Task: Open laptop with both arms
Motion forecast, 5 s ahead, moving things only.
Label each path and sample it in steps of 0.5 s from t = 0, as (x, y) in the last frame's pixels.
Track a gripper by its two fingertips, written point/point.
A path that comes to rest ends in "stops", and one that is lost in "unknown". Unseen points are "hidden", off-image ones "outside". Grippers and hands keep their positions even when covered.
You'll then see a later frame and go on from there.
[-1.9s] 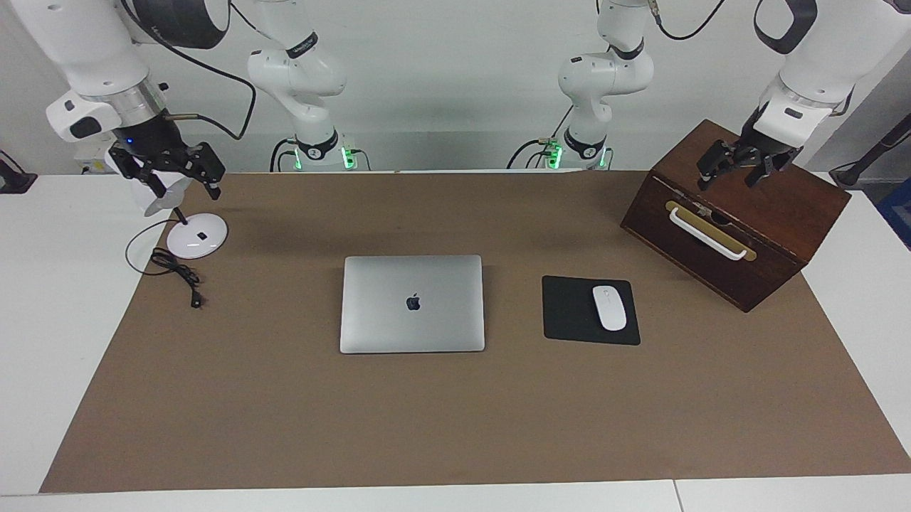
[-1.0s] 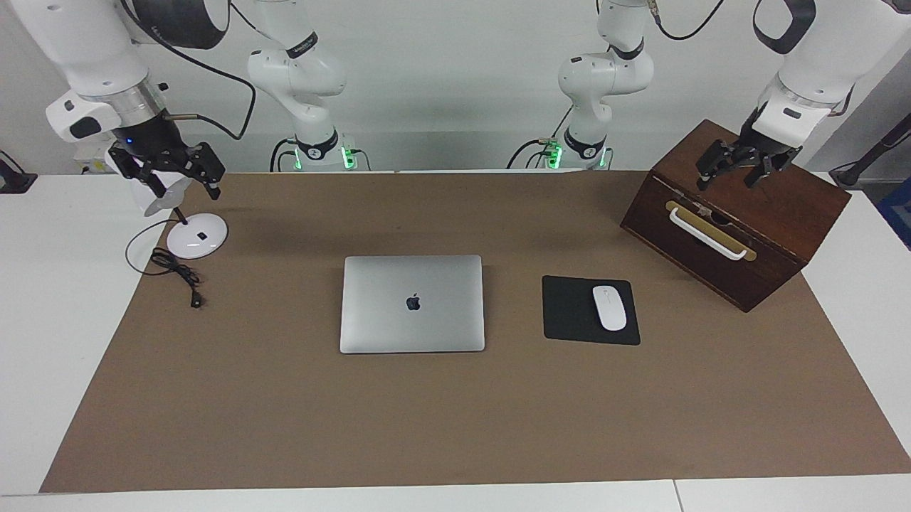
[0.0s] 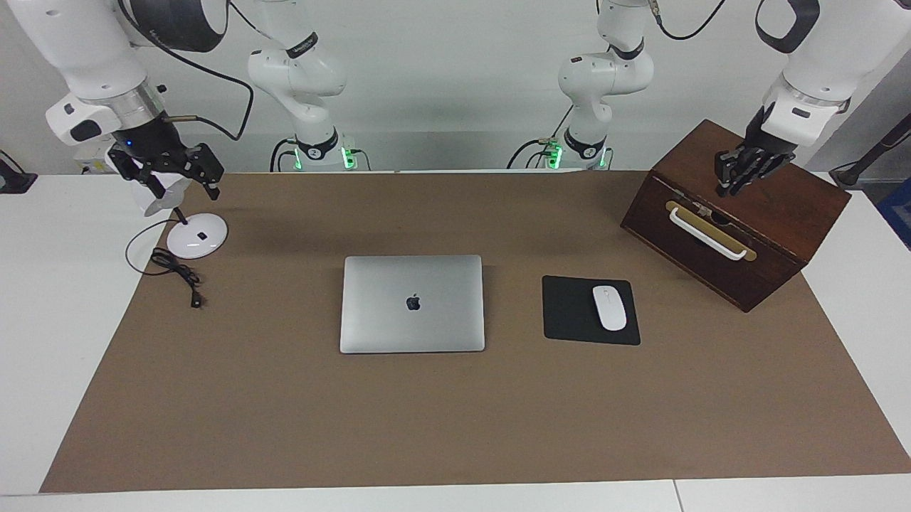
robot's left gripper: (720, 192)/(733, 191) (739, 201)/(740, 200) (752, 218)/(753, 217) (720, 238)/(721, 238) (657, 239)/(657, 239) (604, 227)/(604, 227) (564, 219)/(564, 219) (531, 222)/(531, 223) (501, 239)/(501, 239) (485, 239)/(485, 239) (474, 242)/(475, 243)
robot's right gripper: (163, 195)/(214, 196) (165, 196)/(215, 197) (155, 200)/(206, 199) (155, 201)/(207, 201) (165, 214)/(215, 213) (235, 227)/(276, 223) (345, 220)/(370, 219) (388, 222)/(407, 220) (424, 222)/(436, 220) (426, 229)/(432, 233) (417, 233)/(421, 239)

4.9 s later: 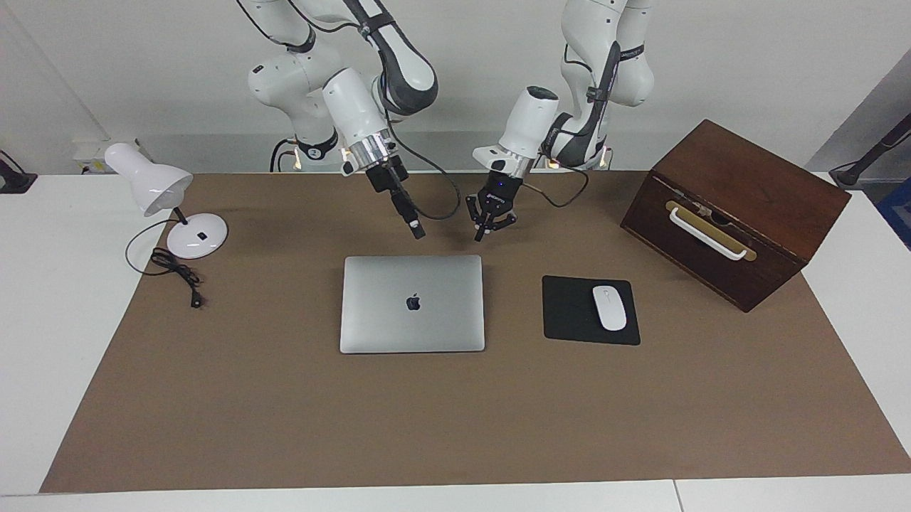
robot's left gripper: (477, 241)/(477, 241) (470, 247)/(470, 248) (466, 252)/(467, 252) (465, 255)/(465, 255) (466, 263)/(467, 263) (469, 274)/(469, 274) (469, 278)/(470, 278) stops
robot's right gripper: (417, 232)/(421, 238) (420, 233)/(425, 241) (418, 237)/(424, 245) (408, 244)/(415, 253) (406, 252)/(413, 261) (405, 257)/(411, 266) (406, 261)/(412, 270) (405, 265)/(411, 275) (407, 269)/(413, 279) (411, 270)/(417, 280) (415, 272)/(422, 280)

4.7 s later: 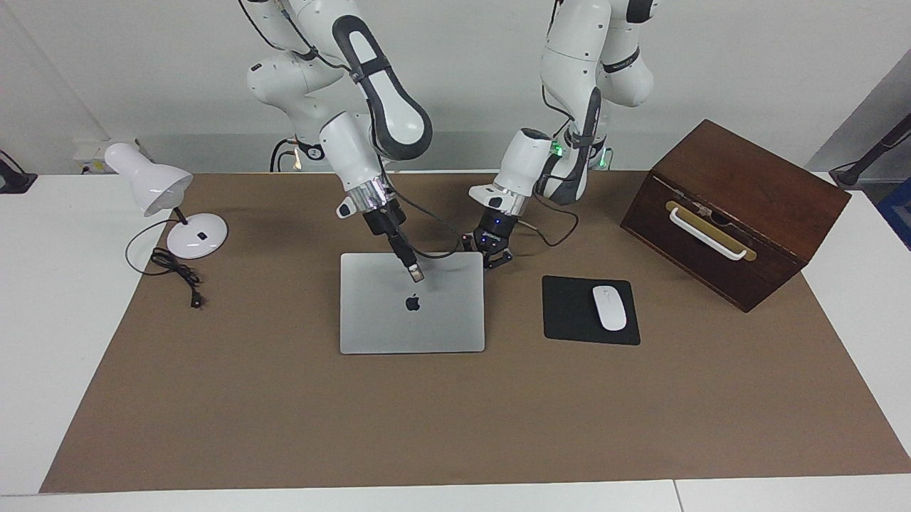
robot's right gripper: (414, 271)/(420, 280) (414, 275)/(423, 282) (418, 274)/(428, 280) (430, 269)/(444, 276) (433, 266)/(452, 274) (425, 269)/(448, 275) (418, 272)/(444, 278) (414, 276)/(442, 283) (411, 284)/(441, 291) (404, 299)/(437, 305) (394, 307)/(430, 313)

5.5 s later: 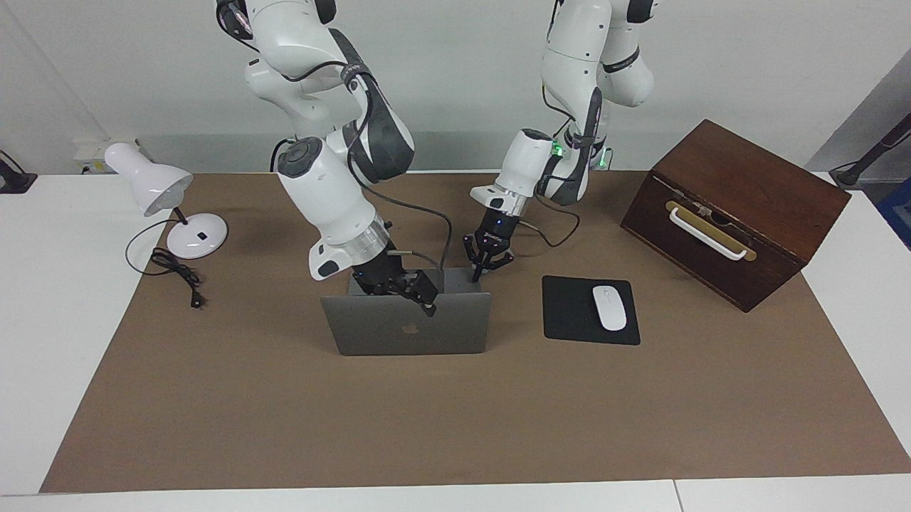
robot's right gripper: (394, 306)/(431, 313) (394, 307)/(431, 313) (389, 308)/(427, 315) (386, 305)/(425, 312) (382, 304)/(422, 311) (380, 304)/(420, 311) (377, 298)/(418, 305) (368, 294)/(409, 301) (361, 282)/(404, 287) (320, 260)/(367, 261) (274, 235)/(325, 233)

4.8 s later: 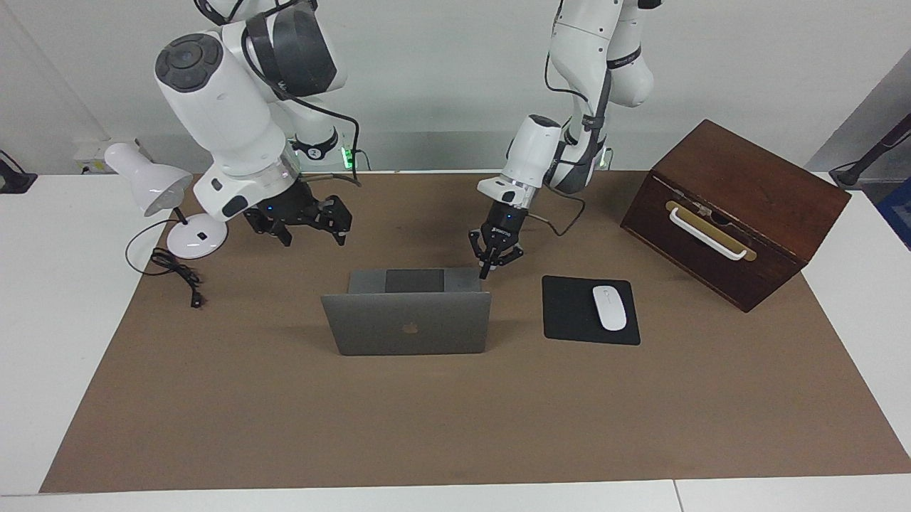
robot's left gripper: (482, 278)/(483, 279) (490, 267)/(490, 267) (505, 260)/(505, 260) (542, 241)/(543, 241) (602, 221)/(603, 221) (662, 206)/(662, 206) (708, 197)/(718, 199) (725, 188)/(772, 194) (727, 207)/(775, 212) (720, 226)/(767, 230) (729, 210)/(775, 212)
robot's right gripper: (291, 242)/(340, 241) (233, 224)/(287, 219) (177, 203)/(232, 198) (182, 192)/(233, 193) stops

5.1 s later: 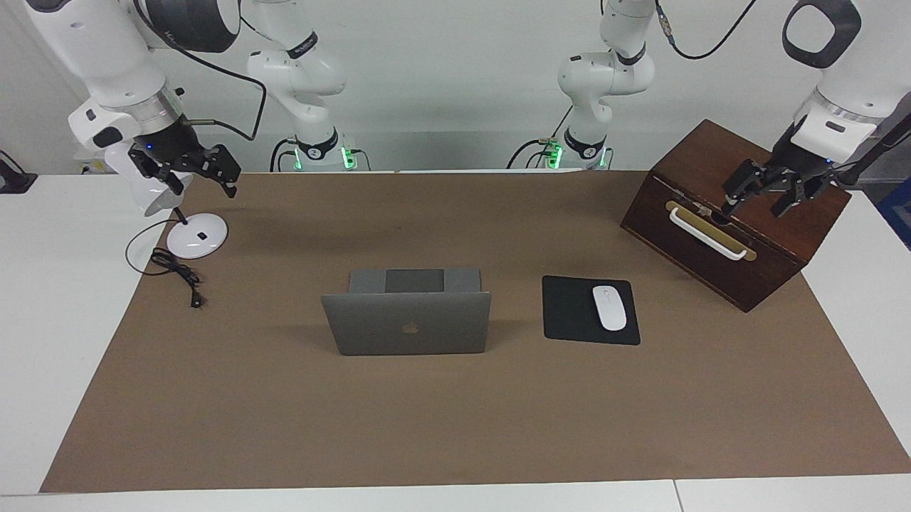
robot's right gripper: (182, 191)/(231, 194) (180, 191)/(230, 194) (179, 191)/(228, 194) (198, 191)/(249, 191) (217, 191)/(268, 189) (228, 186)/(279, 182) (214, 186)/(265, 183) (196, 185)/(247, 185) (183, 185)/(233, 186) stops

